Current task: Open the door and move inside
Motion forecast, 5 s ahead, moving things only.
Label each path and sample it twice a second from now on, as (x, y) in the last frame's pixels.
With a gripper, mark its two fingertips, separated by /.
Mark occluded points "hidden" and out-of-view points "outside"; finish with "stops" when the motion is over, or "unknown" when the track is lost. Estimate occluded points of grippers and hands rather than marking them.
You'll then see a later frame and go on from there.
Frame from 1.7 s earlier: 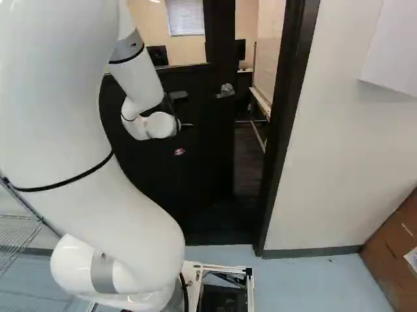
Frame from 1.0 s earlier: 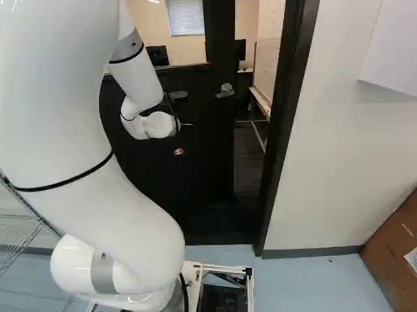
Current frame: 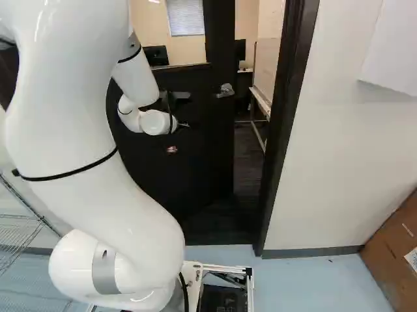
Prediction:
dark door with window: (155, 113) (155, 113) (155, 113) (153, 112) (151, 112) (148, 111) (145, 111) (142, 110) (140, 110) (137, 109) (134, 108)
black robot gripper: (171, 120)/(195, 124) (171, 120)/(195, 125) (170, 120)/(194, 125) (168, 119)/(191, 123) (165, 118)/(188, 122) (162, 117)/(185, 121) (160, 116)/(182, 121) (158, 115)/(179, 120) (155, 115)/(177, 119) (153, 114)/(174, 119) (151, 114)/(171, 118)

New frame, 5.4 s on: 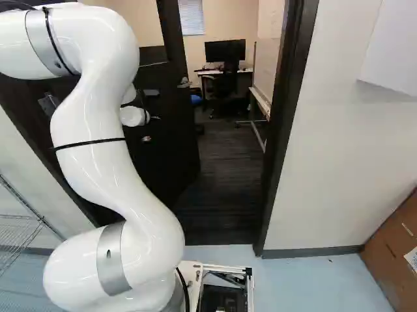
dark door with window: (132, 108) (129, 108) (126, 107) (122, 107) (120, 107) (117, 107) (115, 107) (113, 107) stops
black robot gripper: (149, 113)/(169, 118) (146, 113)/(166, 117) (143, 112)/(164, 116) (141, 112)/(161, 116) (139, 112)/(158, 116) (136, 112)/(156, 116) (135, 112)/(154, 116) (135, 112)/(154, 116) (134, 112)/(154, 116) (136, 112)/(156, 115) (140, 111)/(160, 115)

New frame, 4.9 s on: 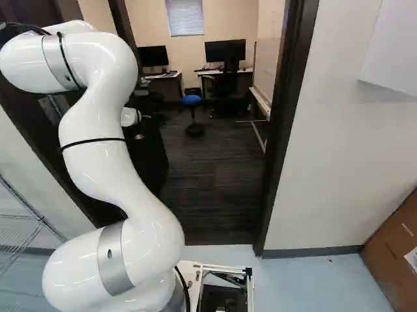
black robot gripper: (139, 111)/(159, 115) (143, 111)/(163, 115) (148, 110)/(167, 114) (152, 109)/(172, 113) (157, 109)/(177, 113) (161, 109)/(182, 113) (166, 109)/(186, 112) (169, 109)/(191, 112) (173, 110)/(195, 114) stops

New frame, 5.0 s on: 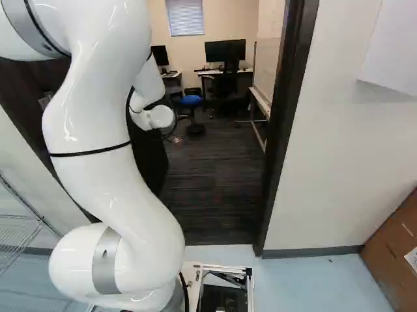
dark door with window: (110, 107) (110, 107) (110, 107) (110, 107) (110, 107) (110, 107) (110, 107) (114, 108) (111, 112) (105, 116) (99, 121)
black robot gripper: (175, 111)/(197, 115) (175, 114)/(199, 118) (177, 122)/(202, 125) (177, 130)/(206, 134) (177, 138)/(209, 143) (177, 144)/(211, 148) stops

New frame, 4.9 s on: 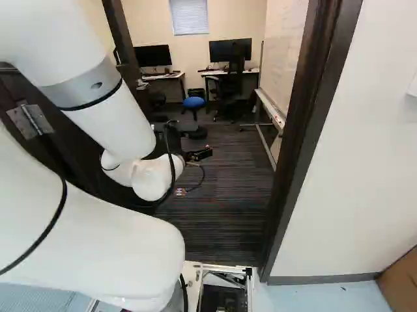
dark door with window: (101, 120) (92, 129) (84, 139) (78, 150) (74, 157) (70, 164) (66, 171) (62, 177) (56, 185) (49, 193) (39, 206)

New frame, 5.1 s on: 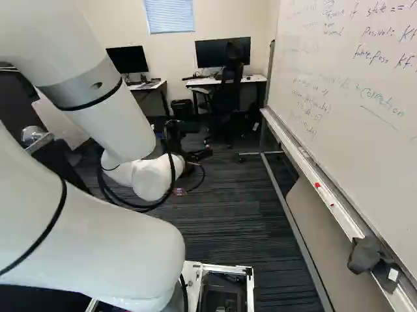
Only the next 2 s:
dark door with window: (37, 209) (28, 231) (25, 264) (22, 282) (21, 291)

